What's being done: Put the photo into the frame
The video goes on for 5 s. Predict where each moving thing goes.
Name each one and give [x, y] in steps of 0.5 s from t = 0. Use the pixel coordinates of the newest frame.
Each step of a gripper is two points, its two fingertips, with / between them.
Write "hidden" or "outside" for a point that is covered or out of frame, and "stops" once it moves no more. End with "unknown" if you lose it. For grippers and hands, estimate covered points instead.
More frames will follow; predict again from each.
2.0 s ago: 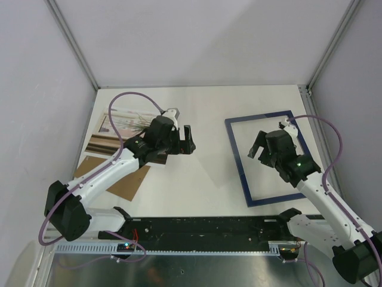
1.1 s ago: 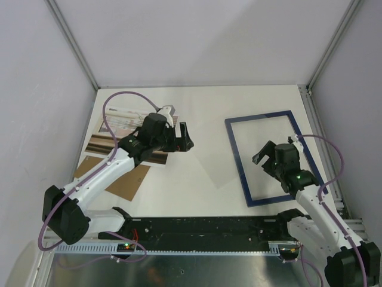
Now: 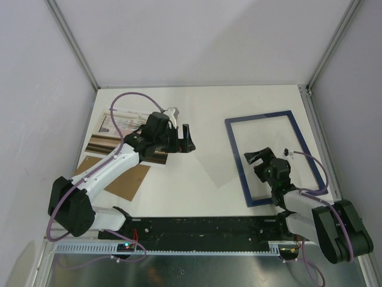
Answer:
clear plastic sheet: [236, 151] [233, 147] [228, 131] [220, 111] [216, 115] [214, 118] [214, 119] [214, 116] [215, 114] [214, 116] [211, 117]
robot's left gripper: [176, 147]/[194, 147] [177, 143]/[194, 142] [180, 136]/[197, 134] [175, 97]/[190, 93] [186, 95]/[194, 95] [184, 108]/[191, 109] [184, 112]/[190, 112] [183, 111]/[188, 112] [181, 117]/[186, 117] [184, 118]/[186, 117] [185, 115]/[186, 114]
robot's right gripper: [246, 154]/[255, 166] [242, 148]/[248, 158] [248, 142]/[248, 142] [253, 108]/[253, 108] [245, 116]/[245, 116] [242, 121]/[242, 121] [244, 117]/[244, 117] [246, 111]/[246, 111] [253, 105]/[253, 105] [251, 107]/[251, 107] [251, 110]/[251, 110]

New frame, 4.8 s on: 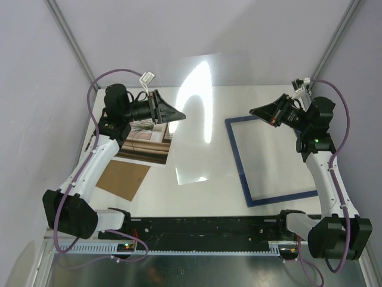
blue and wood picture frame: [273, 157] [273, 157] [273, 157] [273, 157] [273, 157] [267, 154] [251, 141] [219, 113] [210, 115] [217, 123] [218, 129]
clear plastic sheet: [213, 118] [209, 116] [185, 110] [160, 104] [150, 101] [146, 100] [141, 100] stops
robot's left gripper: [185, 117]/[186, 116] [185, 112]/[185, 112] [171, 101]/[171, 101] [154, 85]/[154, 85] [146, 81]/[146, 81] [145, 81]/[145, 81] [136, 80]/[136, 80] stops
robot's right gripper: [251, 110]/[251, 110] [251, 109]/[252, 109] [256, 114]/[266, 121] [230, 148]/[246, 149] [234, 170]/[247, 169] [237, 171]/[240, 171] [220, 146]/[222, 146] [199, 121]/[201, 122] [210, 112]/[210, 114] [222, 112]/[221, 114] [225, 119]/[224, 121]

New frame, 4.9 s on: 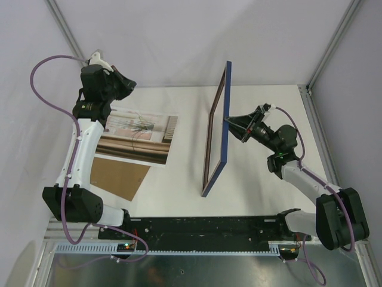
blue and wood picture frame: [217, 129] [225, 131] [232, 139] [234, 145] [231, 149] [229, 149] [226, 148] [223, 145] [218, 144] [212, 147] [212, 150]
clear plastic sheet: [139, 100] [139, 100] [140, 100] [141, 101] [143, 102] [143, 102] [144, 102] [147, 102] [154, 103] [165, 105] [173, 111]
robot's left gripper: [134, 83]/[134, 83] [134, 83]/[134, 83] [134, 83]/[134, 83] [136, 83]/[136, 83] [138, 84]/[138, 84] [138, 84]/[138, 84] [138, 84]/[138, 84] [140, 85]/[140, 85] [146, 80]/[146, 80] [158, 85]/[158, 85] [163, 91]/[163, 91]
robot's right gripper: [224, 119]/[223, 121] [238, 119]/[236, 124] [246, 132]/[247, 140] [249, 151]/[253, 156] [249, 160]/[254, 165] [252, 160]/[260, 168] [254, 159]/[261, 162] [255, 155]/[259, 156] [250, 152]/[253, 152] [246, 154]/[249, 154] [246, 154]/[252, 154]

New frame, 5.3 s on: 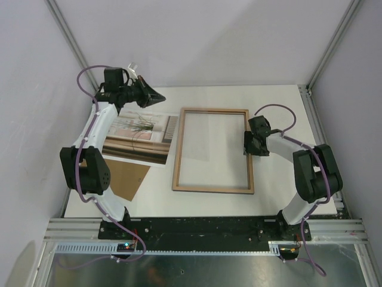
blue and wood picture frame: [214, 150] [215, 149] [212, 153] [214, 158] stops
clear plastic sheet: [176, 117] [182, 123] [183, 127] [185, 131] [192, 138] [205, 145] [212, 151] [213, 153] [213, 156] stops
robot's left gripper: [165, 99]/[165, 99] [169, 104]/[169, 104] [169, 108]/[169, 108] [169, 111]/[169, 111] [176, 118]/[176, 118] [188, 124]/[188, 124] [195, 132]/[195, 132] [195, 135]/[195, 135] [195, 138]/[195, 138] stops
robot's right gripper: [248, 154]/[259, 154] [249, 145]/[252, 146] [245, 148]/[249, 148] [244, 155]/[254, 155] [256, 144]/[263, 147] [258, 145]/[260, 145] [256, 149]/[257, 149] stops

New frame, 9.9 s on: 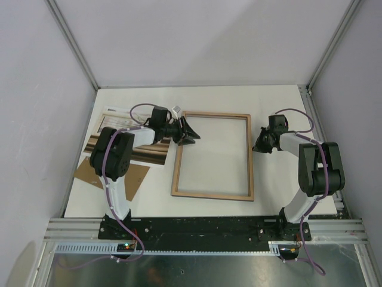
robot's left gripper: [196, 142]/[200, 138] [194, 146]/[200, 141] [197, 147]/[202, 143] [197, 147]/[202, 144] [195, 149]/[202, 144] [195, 151]/[201, 147] [197, 150]/[200, 147] [199, 147]/[199, 146] [200, 144]/[200, 144] stops

